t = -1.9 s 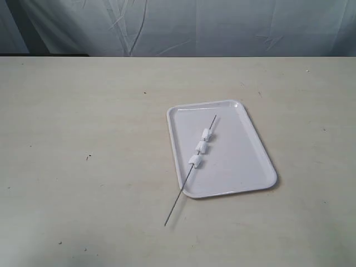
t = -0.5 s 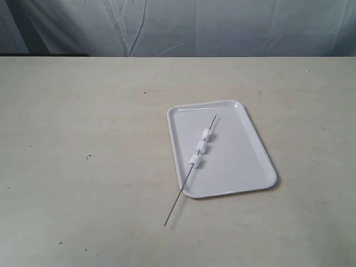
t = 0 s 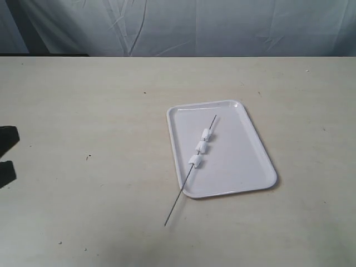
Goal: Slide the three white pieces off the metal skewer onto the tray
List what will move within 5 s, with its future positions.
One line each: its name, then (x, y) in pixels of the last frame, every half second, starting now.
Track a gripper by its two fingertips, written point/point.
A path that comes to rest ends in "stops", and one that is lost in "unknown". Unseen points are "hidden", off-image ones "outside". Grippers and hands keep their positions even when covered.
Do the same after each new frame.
metal skewer: (191, 169) (191, 169) (191, 169) (191, 169) (191, 169) (191, 169) (196, 169) (203, 172) (197, 167) (195, 127) (200, 121)
white marshmallow piece: (207, 135) (207, 135) (207, 135) (207, 135) (207, 135) (207, 135) (213, 135) (222, 138) (221, 133) (223, 85) (224, 77)
white marshmallow piece: (202, 147) (202, 147) (202, 147) (202, 147) (202, 147) (202, 147) (208, 148) (216, 150) (213, 145) (213, 100) (216, 92)
white marshmallow piece: (195, 161) (195, 161) (195, 161) (195, 161) (195, 161) (195, 161) (200, 162) (208, 164) (204, 159) (202, 117) (207, 110)
robot's left gripper: (18, 132)/(18, 132) (65, 150)/(65, 150) (79, 154)/(94, 154) (107, 161)/(126, 163) (171, 159)/(186, 158) (171, 181)/(188, 183) (179, 204)/(196, 208) (186, 213)/(187, 213) (178, 200)/(180, 201) (176, 169)/(177, 169) (187, 163)/(188, 163)
robot's right gripper: outside outside outside outside outside outside outside outside outside outside (280, 63)/(280, 63)

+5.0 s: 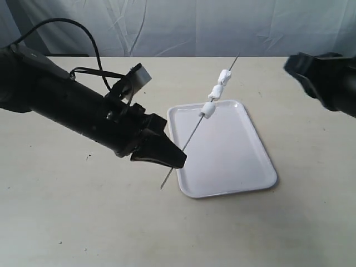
metal skewer: (200, 121) (197, 121) (203, 126) (209, 124) (210, 124) (205, 142) (187, 170) (187, 147) (188, 143) (189, 147) (189, 148)
white marshmallow piece: (224, 77) (220, 78) (217, 87) (222, 84) (223, 82) (225, 81) (224, 101) (214, 137) (213, 151) stops
white marshmallow piece: (216, 92) (212, 93) (213, 100) (218, 97) (219, 96) (214, 115) (197, 138) (192, 116) (192, 112) (192, 115) (192, 115)
white marshmallow piece: (207, 110) (205, 110) (209, 115) (214, 113) (216, 111) (210, 131) (192, 155) (190, 133) (190, 128) (191, 132) (192, 132)
robot's left gripper: (187, 163)/(188, 163) (186, 160)/(187, 160) (198, 163)/(199, 162) (204, 160)/(205, 160) (206, 162)/(207, 161) (200, 186)/(200, 185) (185, 214)/(186, 213) (187, 186)/(188, 185) (192, 184)/(193, 183) (192, 187)/(193, 187) (193, 188)/(194, 188)
robot's right gripper: (280, 63)/(280, 63) (246, 64)/(254, 80) (250, 91)/(253, 104) (223, 75)/(226, 88) (222, 77)/(225, 89) (227, 82)/(227, 83) (226, 102)/(227, 103) (215, 105)/(221, 117) (194, 112)/(201, 123) (191, 116)/(195, 121) (191, 116)/(195, 121)

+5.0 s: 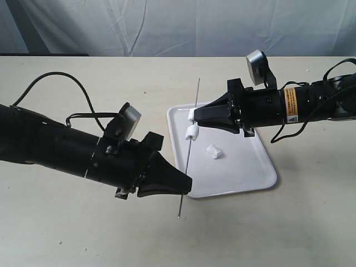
metal skewer: (189, 148) (189, 151) (189, 157) (182, 189) (176, 192) (177, 191) (180, 190) (187, 168) (180, 150) (185, 145) (191, 143)
white marshmallow piece: (192, 115) (193, 115) (195, 114) (201, 122) (196, 116) (197, 116) (213, 117) (220, 108) (219, 107) hidden hidden
white marshmallow piece: (192, 132) (192, 135) (192, 140) (187, 172) (181, 174) (183, 172) (186, 171) (194, 153) (186, 136) (189, 131) (196, 131)
robot's left gripper: (193, 188)/(194, 188) (194, 189)/(194, 188) (193, 197)/(193, 197) (177, 252)/(177, 252) (176, 237)/(177, 237) (177, 236)/(178, 236) (179, 239)/(179, 238) (180, 208)/(181, 208) (180, 185)/(181, 184) (184, 178)/(185, 177) (189, 179)/(190, 179)
robot's right gripper: (191, 116)/(195, 121) (191, 116)/(195, 121) (193, 115)/(197, 121) (204, 110)/(209, 114) (201, 116)/(206, 120) (182, 121)/(187, 125) (189, 102)/(195, 106) (224, 96)/(229, 102) (221, 110)/(225, 116) (199, 125)/(207, 134) (190, 123)/(198, 132)

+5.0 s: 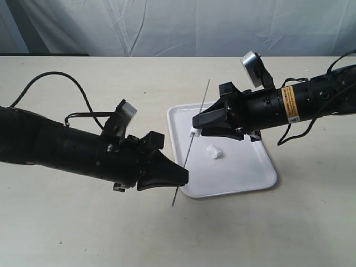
metal skewer: (191, 143) (189, 140) (190, 140) (185, 158) (185, 142) (183, 137) (182, 137) (187, 167) (175, 185) (172, 182) (179, 158)
white marshmallow piece: (196, 131) (192, 129) (194, 129) (190, 139) (187, 126) (184, 127) (182, 125) (192, 116) (200, 115) (198, 119) (184, 136)
robot's left gripper: (189, 179)/(190, 179) (189, 176)/(190, 176) (190, 175)/(191, 174) (184, 197)/(184, 197) (184, 182)/(185, 182) (185, 178)/(186, 177) (186, 176)/(187, 175) (192, 211)/(193, 211) outside (171, 239)/(172, 239) (180, 202)/(181, 201)
robot's right gripper: (190, 122)/(199, 132) (189, 127)/(194, 131) (192, 126)/(196, 130) (198, 120)/(204, 124) (186, 125)/(196, 134) (177, 128)/(183, 134) (177, 125)/(182, 130) (188, 114)/(194, 118) (203, 107)/(210, 110) (197, 114)/(203, 117) (193, 111)/(210, 118)

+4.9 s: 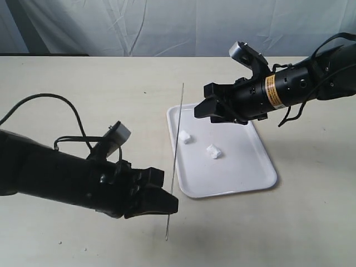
metal skewer: (175, 161) (197, 146) (202, 142) (211, 132) stops
robot's left gripper: (178, 207)/(179, 207) (202, 183)/(203, 182) (202, 169)/(204, 167) (199, 138)/(199, 138) (61, 38)/(61, 38) outside outside outside outside outside outside
robot's right gripper: (192, 112)/(208, 119) (220, 88)/(233, 97) (218, 83)/(228, 96) (223, 69)/(229, 74) outside outside outside outside outside outside outside

